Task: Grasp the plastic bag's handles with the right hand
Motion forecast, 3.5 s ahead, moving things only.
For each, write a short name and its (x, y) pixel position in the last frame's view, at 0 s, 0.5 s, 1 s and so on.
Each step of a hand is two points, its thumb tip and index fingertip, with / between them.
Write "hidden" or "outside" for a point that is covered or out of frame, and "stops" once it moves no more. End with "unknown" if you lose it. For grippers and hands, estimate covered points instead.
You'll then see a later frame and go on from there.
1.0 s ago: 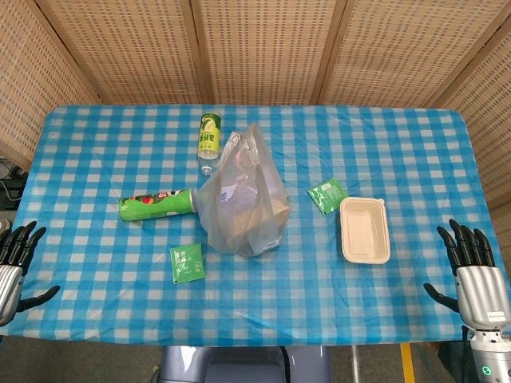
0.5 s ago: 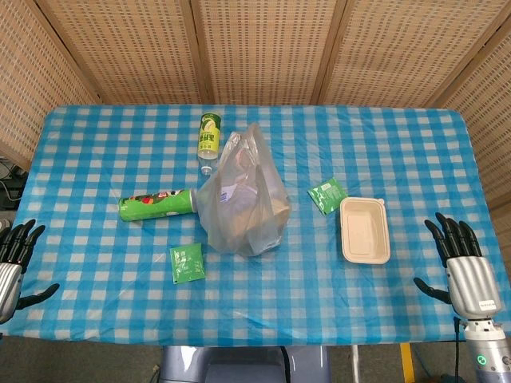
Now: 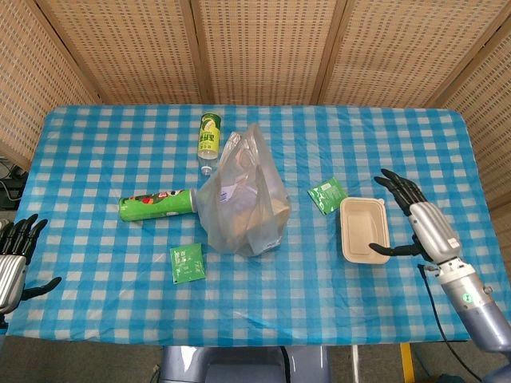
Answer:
left robot hand: (61, 278)/(46, 220) (57, 271)/(40, 214) (52, 267)/(33, 210) (48, 264)/(27, 207) stops
right robot hand: (370, 245)/(374, 178) (299, 224)/(287, 160) (253, 223)/(236, 163) (217, 207)/(205, 157) (194, 187)/(183, 138) (196, 180)/(188, 146) (207, 167)/(214, 167) (217, 160)/(225, 171)

